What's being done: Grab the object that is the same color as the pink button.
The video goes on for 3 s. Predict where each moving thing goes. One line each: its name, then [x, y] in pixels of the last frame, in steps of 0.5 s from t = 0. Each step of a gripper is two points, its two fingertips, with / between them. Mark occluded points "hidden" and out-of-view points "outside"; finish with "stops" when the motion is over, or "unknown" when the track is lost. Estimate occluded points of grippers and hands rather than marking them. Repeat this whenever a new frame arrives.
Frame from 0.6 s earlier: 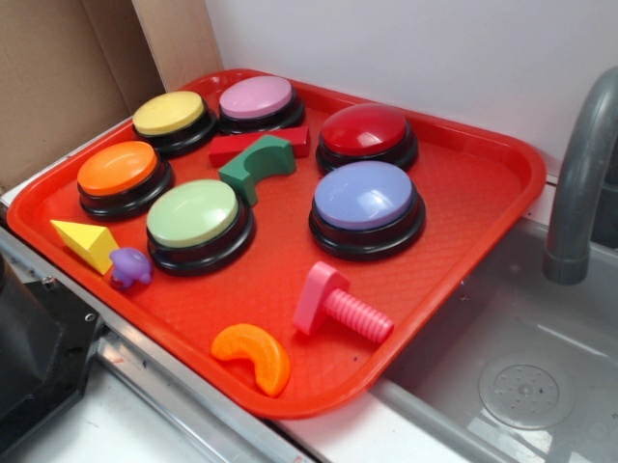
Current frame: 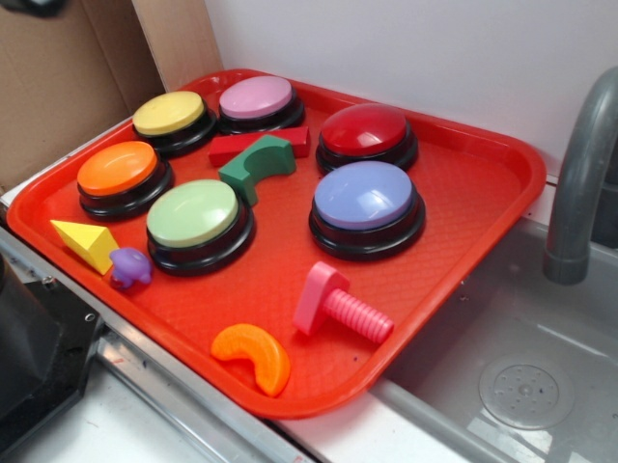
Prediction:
pink toy bolt: [338, 304] [338, 304] [338, 304] [338, 304] [343, 299] [313, 231] [295, 190]
robot's right gripper: [15, 2]/[63, 16] [179, 125]/[237, 151] [265, 239]/[333, 271] [300, 287]/[365, 326] [322, 306]/[357, 328] [315, 280]/[343, 297] [239, 145]/[266, 155]

